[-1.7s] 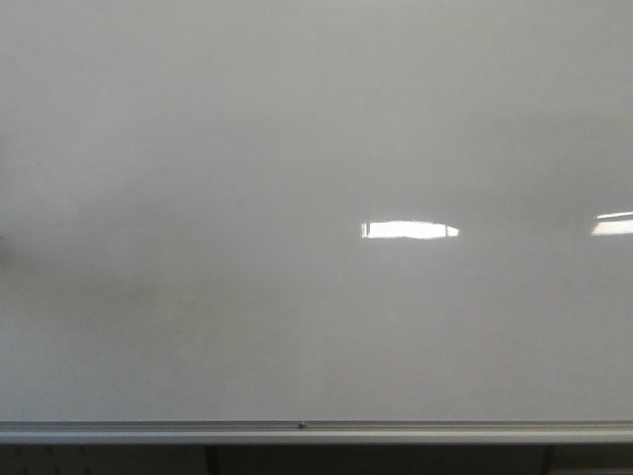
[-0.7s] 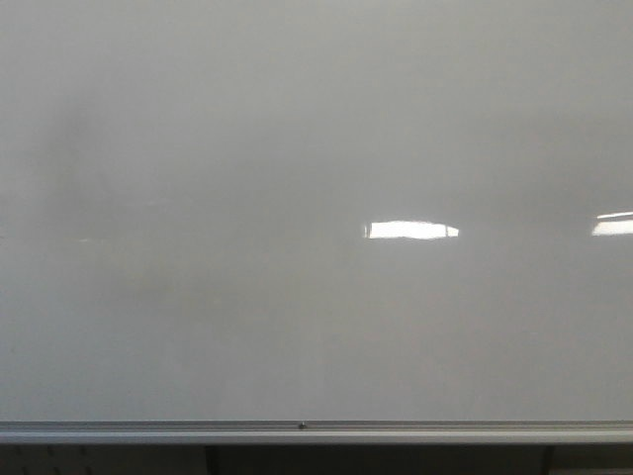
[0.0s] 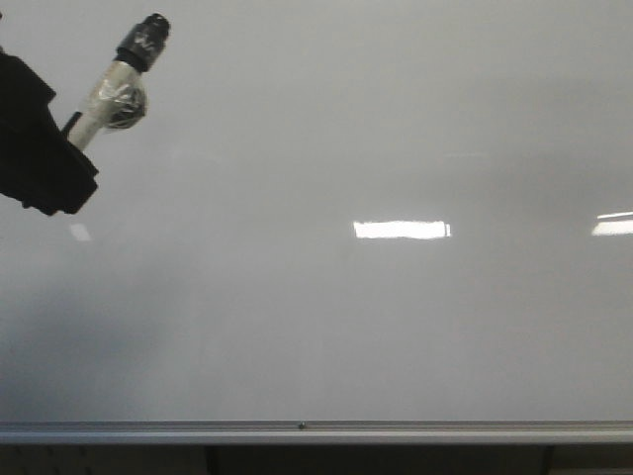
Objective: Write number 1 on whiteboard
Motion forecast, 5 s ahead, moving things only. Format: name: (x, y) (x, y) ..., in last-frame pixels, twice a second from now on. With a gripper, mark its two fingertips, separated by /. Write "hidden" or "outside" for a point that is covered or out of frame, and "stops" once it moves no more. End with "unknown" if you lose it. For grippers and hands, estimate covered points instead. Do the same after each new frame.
white marker with black tip and taped lump: (102, 102) (121, 79) (140, 56) (149, 32) (148, 29) (146, 29) (148, 32) (243, 29) (400, 11) (482, 9) (503, 16)
left gripper: (79, 192)/(85, 186) (89, 191)/(97, 186) (99, 190)/(109, 186) (110, 167)/(120, 165) (110, 166)/(120, 164) (109, 167)/(119, 165) (115, 151)/(128, 162) (137, 116)/(154, 147) (148, 93)/(154, 112) outside outside

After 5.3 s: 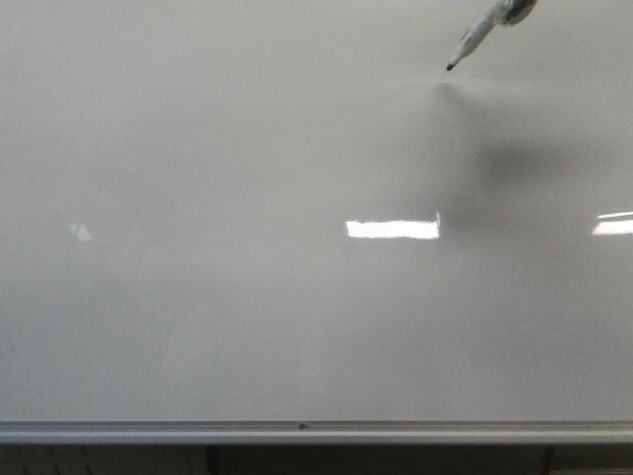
white marker with black tip and taped lump: (494, 20) (493, 60) (492, 100) (455, 82) (396, 30) (335, 8) (287, 3) hidden (253, 9) (87, 53) hidden
left gripper: outside outside outside outside outside outside outside outside (313, 6)/(324, 18) (87, 93)/(87, 107) outside

